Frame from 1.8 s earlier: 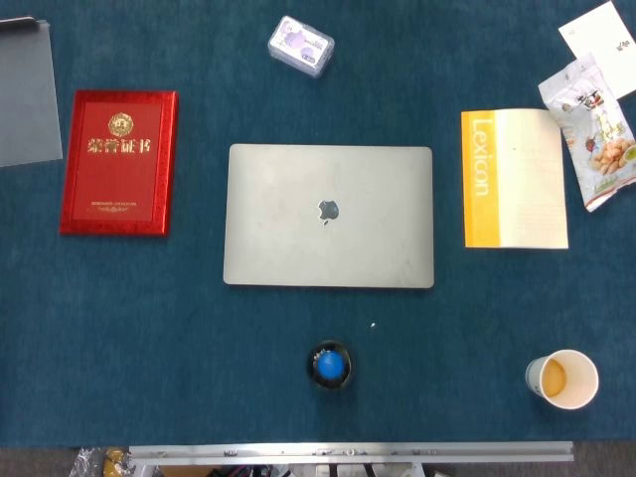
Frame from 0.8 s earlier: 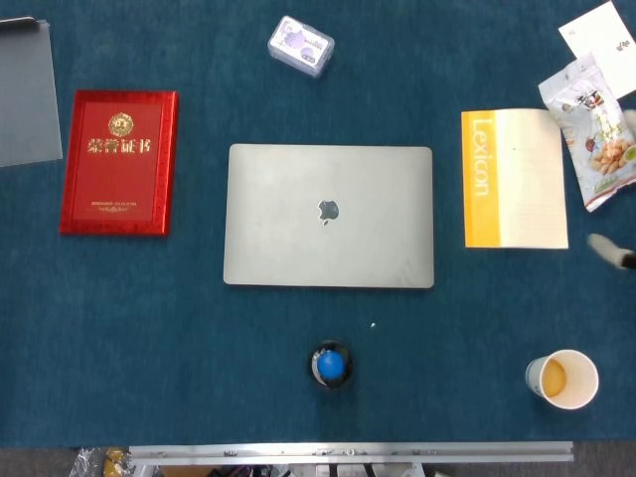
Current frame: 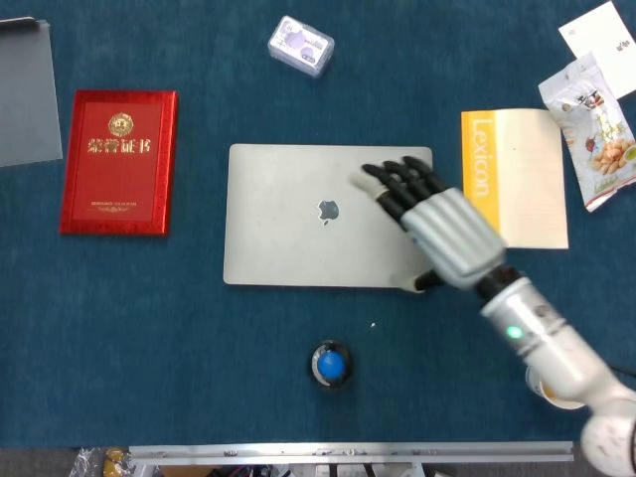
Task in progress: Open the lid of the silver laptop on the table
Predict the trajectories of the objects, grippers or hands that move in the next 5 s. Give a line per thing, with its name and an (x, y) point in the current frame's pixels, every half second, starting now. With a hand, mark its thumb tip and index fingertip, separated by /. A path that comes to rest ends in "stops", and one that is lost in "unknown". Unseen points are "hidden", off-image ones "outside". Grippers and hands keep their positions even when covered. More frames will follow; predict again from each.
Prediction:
silver laptop: (329, 216) (329, 216) (329, 216) (329, 216) (329, 214) (328, 207) (324, 196) (323, 189) (322, 185) (320, 181) (319, 179)
left robot hand: outside outside outside outside outside outside outside outside (41, 298)/(68, 251) (104, 314)/(129, 257) (152, 308)/(184, 249)
right robot hand: (395, 279)/(353, 178) (363, 291)/(312, 204) (342, 294)/(287, 218) (334, 292)/(278, 218) (329, 289)/(274, 218) (324, 279)/(272, 213) (318, 261)/(265, 201) (317, 245)/(262, 182) (315, 232)/(258, 165) (314, 222)/(256, 154) (313, 219)/(256, 152)

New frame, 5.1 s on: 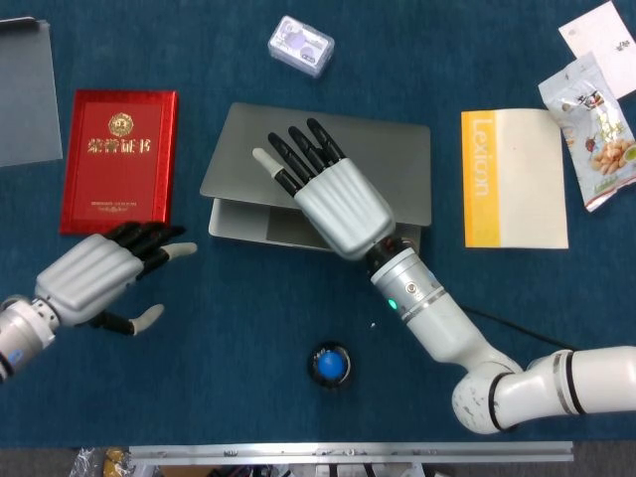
silver laptop: (319, 179) (319, 177) (319, 176) (319, 175) (320, 175) (321, 176) (321, 168) (324, 145) (327, 129) stops
left robot hand: (161, 307)/(195, 247) (191, 297)/(225, 241) (204, 290)/(238, 237) (210, 287)/(243, 238) (211, 289)/(244, 238) (212, 289)/(244, 239) (211, 289)/(243, 240) (210, 289)/(241, 240) (209, 288)/(239, 238) (194, 274)/(225, 222) (136, 239)/(169, 178)
right robot hand: (313, 219)/(255, 151) (312, 215)/(255, 147) (311, 214)/(254, 146) (311, 213)/(253, 145) (321, 197)/(266, 127) (336, 167)/(287, 89) (363, 115)/(325, 31) (403, 63)/(382, 0) (434, 30)/(426, 0) (436, 37)/(429, 0) (497, 73)/(497, 3)

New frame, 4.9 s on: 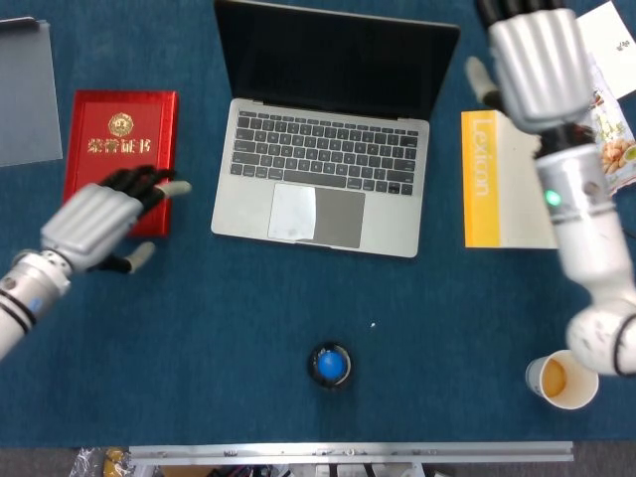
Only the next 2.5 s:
left robot hand: (152, 245)/(189, 187) (72, 215)/(91, 144) outside outside outside outside
right robot hand: (472, 61)/(469, 0) (598, 122)/(607, 17) outside outside outside outside

